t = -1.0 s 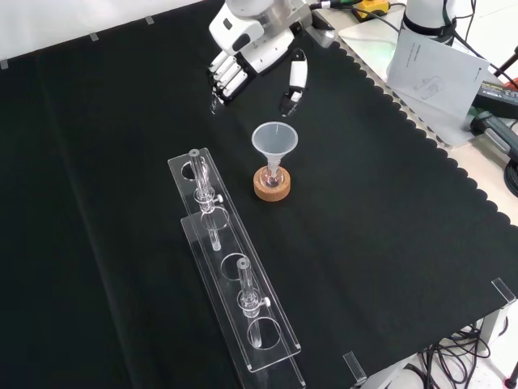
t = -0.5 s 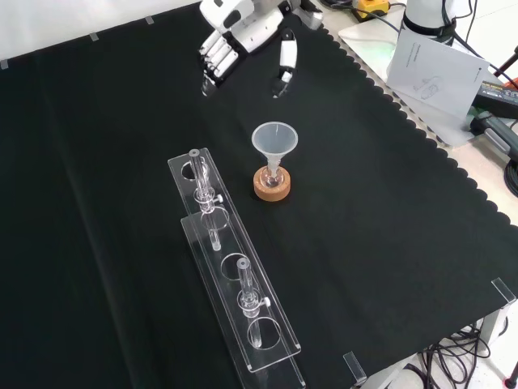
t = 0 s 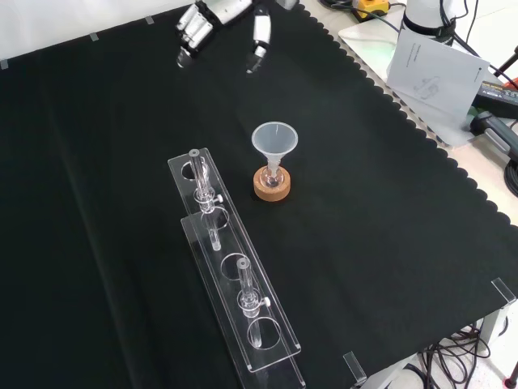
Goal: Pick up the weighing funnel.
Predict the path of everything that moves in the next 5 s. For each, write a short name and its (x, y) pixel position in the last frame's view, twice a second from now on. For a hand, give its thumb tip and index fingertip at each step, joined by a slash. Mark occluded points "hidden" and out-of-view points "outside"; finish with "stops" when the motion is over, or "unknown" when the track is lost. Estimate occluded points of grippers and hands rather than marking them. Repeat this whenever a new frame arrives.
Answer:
white five-fingered robot hand: (249, 72)/(181, 66) (228, 79)/(168, 76) (223, 104)/(168, 106) (221, 121)/(167, 126) (220, 134)/(168, 138) (222, 144)/(173, 152) (225, 152)/(178, 159) (224, 156)/(179, 162) (225, 162)/(184, 168) (226, 165)/(185, 170) (225, 165)/(179, 168)

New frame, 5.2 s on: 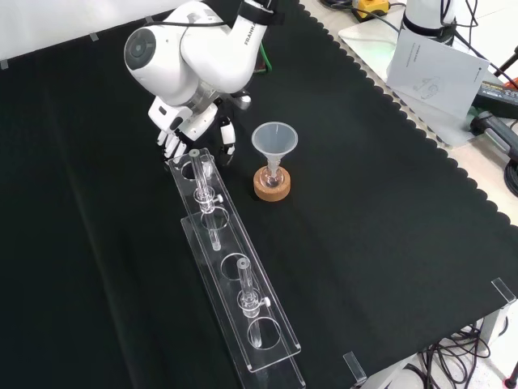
small glass weighing funnel: (207, 170) (207, 170) (207, 170) (207, 170) (207, 170) (207, 170) (207, 170) (205, 164) (202, 155) (199, 147) (194, 136)
white five-fingered robot hand: (225, 165)/(177, 168) (225, 164)/(176, 165) (223, 166)/(176, 165) (220, 166)/(176, 166) (221, 168)/(178, 168) (221, 170)/(181, 171) (222, 172)/(186, 173) (218, 168)/(184, 166) (215, 160)/(182, 155) (211, 152)/(180, 144) (207, 141)/(176, 132)

